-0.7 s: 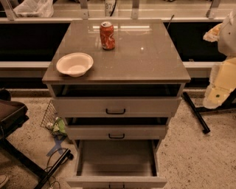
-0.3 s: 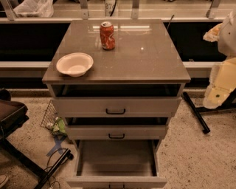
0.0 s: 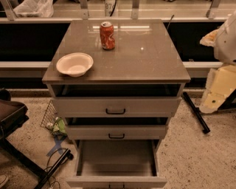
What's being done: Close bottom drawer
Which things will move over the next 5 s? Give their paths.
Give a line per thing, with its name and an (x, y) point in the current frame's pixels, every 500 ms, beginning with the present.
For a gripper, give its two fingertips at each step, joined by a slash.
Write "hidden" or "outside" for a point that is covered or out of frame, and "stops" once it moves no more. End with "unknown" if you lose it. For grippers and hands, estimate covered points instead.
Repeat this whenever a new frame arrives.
robot gripper with yellow fingers: (201, 42)/(203, 111) (192, 72)/(197, 136) (185, 96)/(190, 149) (180, 119)/(181, 155) (175, 141)/(173, 161) (175, 153)/(173, 166) (174, 165)/(174, 170) (168, 168)/(169, 173) (162, 173)/(163, 177) (157, 178)/(158, 181) (154, 184)/(154, 186)

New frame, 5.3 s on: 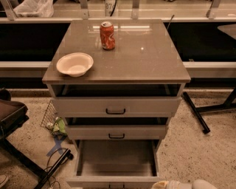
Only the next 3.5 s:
gray drawer with black handle: (117, 162) (117, 162) (117, 161) (117, 158) (117, 153) (117, 149) (117, 143) (117, 138)
robot gripper with yellow fingers: (152, 187)/(152, 188) (149, 188)/(150, 188) (145, 185)/(145, 186) (140, 179)/(140, 181) (139, 175)/(139, 178) (136, 169)/(137, 171) (133, 159)/(133, 161) (131, 152)/(131, 154)

